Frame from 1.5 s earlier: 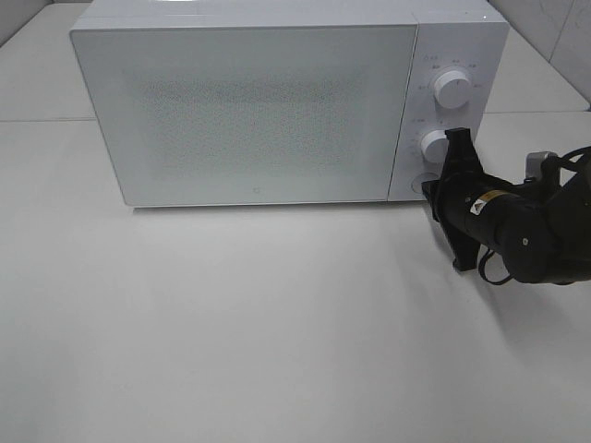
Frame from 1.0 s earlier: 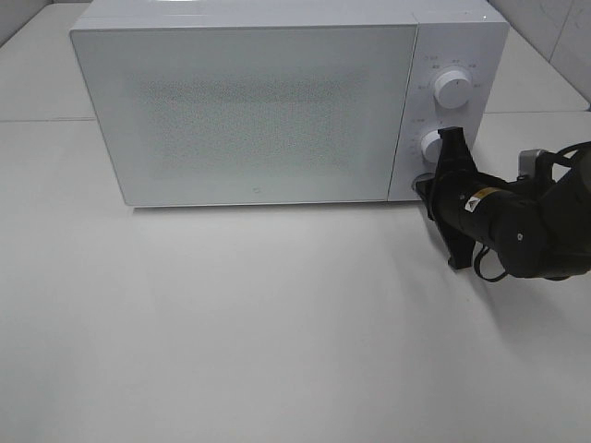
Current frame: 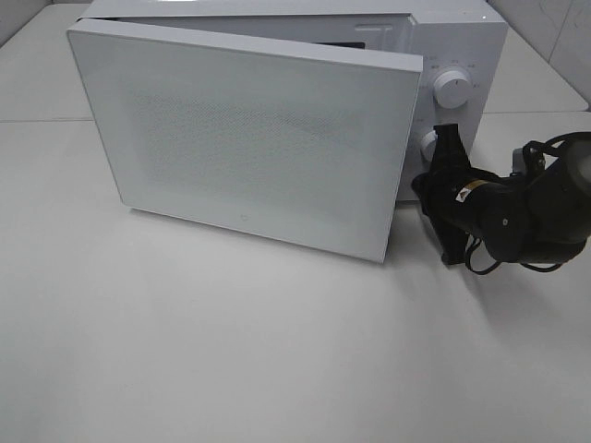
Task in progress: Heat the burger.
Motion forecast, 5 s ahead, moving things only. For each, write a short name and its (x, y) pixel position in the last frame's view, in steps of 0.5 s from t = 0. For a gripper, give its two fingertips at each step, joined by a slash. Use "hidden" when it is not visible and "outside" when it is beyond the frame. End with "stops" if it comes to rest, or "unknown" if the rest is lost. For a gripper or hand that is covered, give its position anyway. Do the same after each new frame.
white microwave door: (244, 141) (211, 164) (178, 187) (159, 201) stops
right gripper: (415, 180)/(415, 186) (415, 180)/(415, 186) (415, 180)/(415, 186) (417, 182)/(417, 187) (421, 186)/(421, 192) (429, 190)/(429, 195) (441, 197)/(446, 213) (439, 201)/(462, 256) (443, 256)/(469, 292) (452, 295)/(441, 343) (443, 256)/(455, 353)

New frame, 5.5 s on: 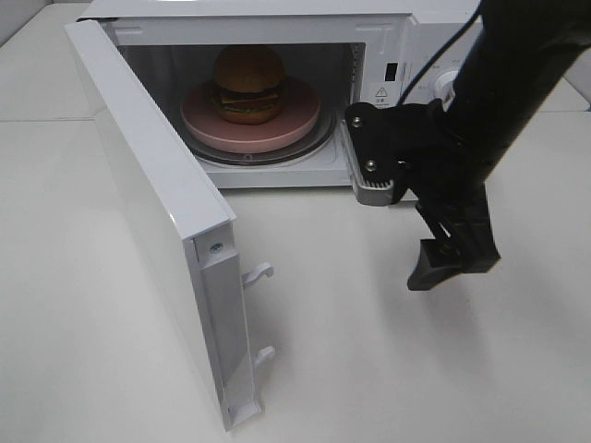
right gripper: (399, 196)/(409, 287) (322, 162)/(335, 242) (300, 146)/(312, 220) (280, 139)/(294, 207) (268, 134)/(282, 198) (266, 130)/(278, 195) (263, 125)/(275, 190) (261, 118)/(271, 182) (256, 116)/(264, 181) (254, 124)/(262, 190) (252, 131)/(259, 197)

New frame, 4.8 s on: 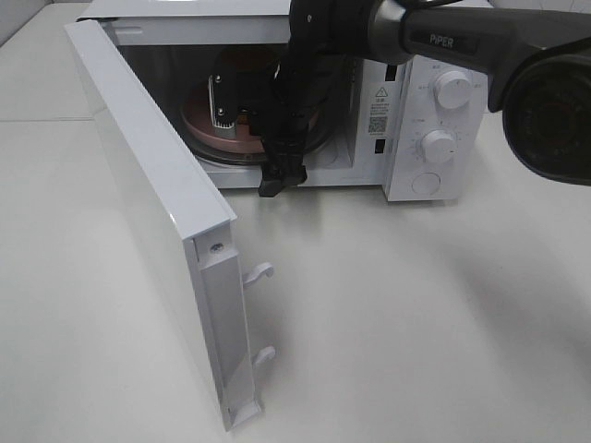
pink plate: (251, 115) (251, 115) (251, 115) (253, 120) (257, 127) (260, 130) (262, 132) (266, 133) (274, 138) stops
burger: (248, 85) (248, 85) (248, 85) (249, 89) (252, 94) (254, 97) (256, 100) (259, 102) (266, 106) (267, 102) (270, 99)
right gripper: (253, 129)/(260, 195) (250, 133)/(258, 199) (248, 138)/(255, 204) (250, 152)/(252, 169) (256, 158)/(257, 169) (261, 162)/(262, 173) (266, 164)/(267, 175) (272, 164)/(272, 175) (282, 168)/(283, 179) (284, 171)/(286, 183) (291, 176)/(292, 188)

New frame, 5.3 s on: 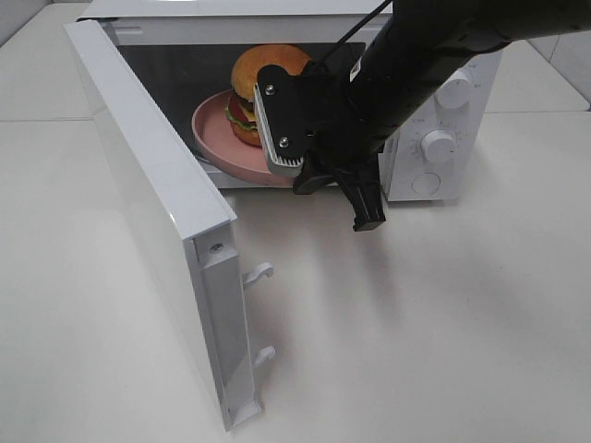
pink plate: (275, 137) (290, 144) (310, 139) (338, 161) (380, 182) (428, 204) (491, 220) (560, 233) (589, 231) hidden hidden
burger: (272, 97) (287, 101) (311, 93) (338, 113) (383, 132) (433, 153) (500, 171) (550, 189) hidden hidden hidden
right gripper: (295, 179)/(296, 191) (311, 192)/(313, 205) (333, 196)/(335, 209) (366, 220)/(368, 233) (413, 248)/(415, 261) (465, 271)/(467, 284) (521, 287)/(522, 301) (534, 299)/(532, 314) outside outside outside

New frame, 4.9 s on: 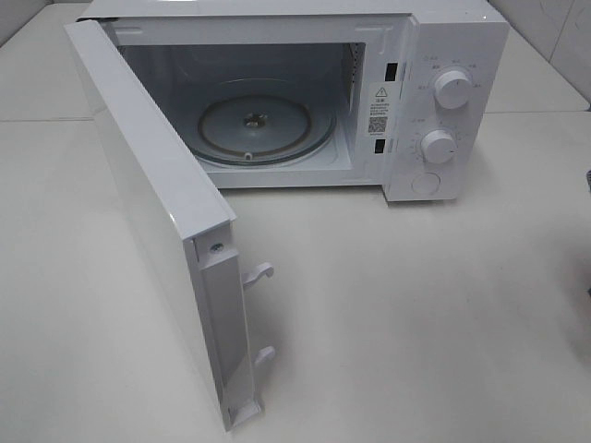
right gripper: outside (575, 297)/(583, 311) (559, 295)/(566, 310) (547, 296)/(572, 327) (559, 285)/(579, 325) (579, 289)/(587, 332) outside outside outside outside outside

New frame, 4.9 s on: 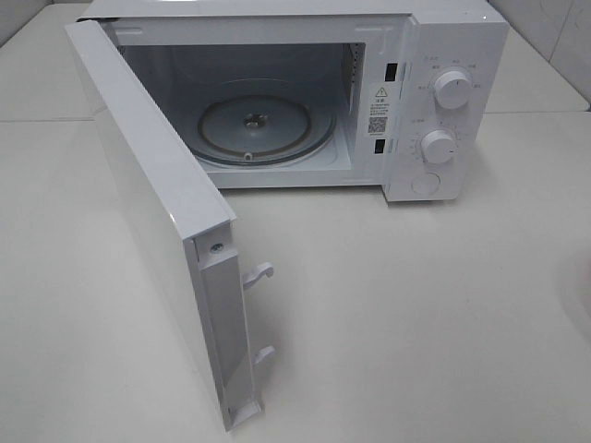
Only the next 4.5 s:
left gripper: outside outside outside outside outside outside outside outside (78, 150)/(80, 160) (106, 149)/(108, 159)

